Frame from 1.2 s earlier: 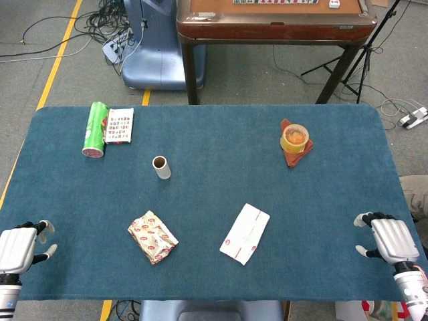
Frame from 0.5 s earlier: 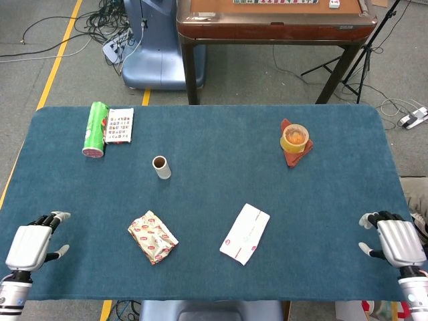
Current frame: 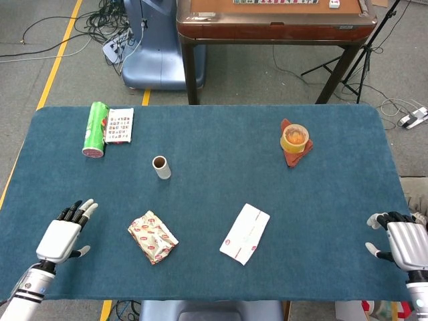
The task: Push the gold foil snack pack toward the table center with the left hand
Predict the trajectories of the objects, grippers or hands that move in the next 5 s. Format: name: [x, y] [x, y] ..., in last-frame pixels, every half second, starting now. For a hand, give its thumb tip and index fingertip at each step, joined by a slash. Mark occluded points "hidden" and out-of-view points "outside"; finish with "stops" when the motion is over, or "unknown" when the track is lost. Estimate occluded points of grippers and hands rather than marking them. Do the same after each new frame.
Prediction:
gold foil snack pack: [153, 237] [153, 237] [153, 237] [153, 237] [153, 237] [161, 235] [167, 234] [167, 234] [167, 234] [172, 231] [176, 227]
left robot hand: [89, 247]/[97, 205] [103, 250]/[115, 208] [116, 249]/[128, 208] [126, 245]/[138, 205] [134, 241]/[146, 201] [143, 233]/[155, 193] [148, 235]/[161, 195] [147, 245]/[162, 205] [152, 249]/[169, 209] [162, 245]/[179, 204] [169, 240]/[185, 200]
right robot hand: [366, 244]/[368, 223] [369, 243]/[371, 223] [371, 243]/[373, 222] [372, 243]/[374, 222] [372, 243]/[375, 222] [374, 242]/[377, 222] [376, 242]/[380, 221] [378, 242]/[382, 221] [379, 241]/[383, 221] [382, 241]/[386, 220] [386, 240]/[392, 219]

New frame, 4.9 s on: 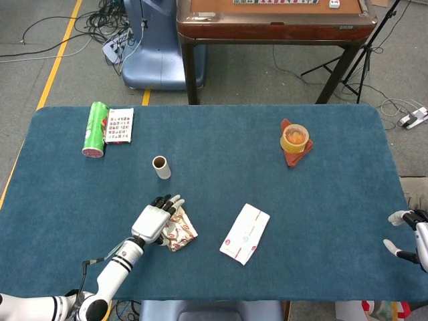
gold foil snack pack: [175, 228] [179, 222] [183, 214] [188, 207] [189, 202] [189, 202] [191, 200] [196, 196] [199, 193] stops
left robot hand: [168, 241]/[184, 201] [173, 234]/[191, 196] [179, 227]/[198, 189] [185, 219]/[205, 184] [186, 213]/[205, 178] [178, 211]/[198, 177] [180, 208]/[201, 176] [188, 203]/[208, 172] [184, 207]/[203, 173] [162, 221]/[179, 181] [105, 245]/[115, 201]
right robot hand: [384, 240]/[389, 219] [394, 239]/[401, 218] [400, 238]/[407, 218] [401, 239]/[409, 218] [400, 239]/[408, 218] [399, 240]/[407, 219] [399, 239]/[406, 218] [400, 239]/[408, 218] [399, 240]/[407, 219] [396, 240]/[403, 219] [390, 241]/[395, 220]

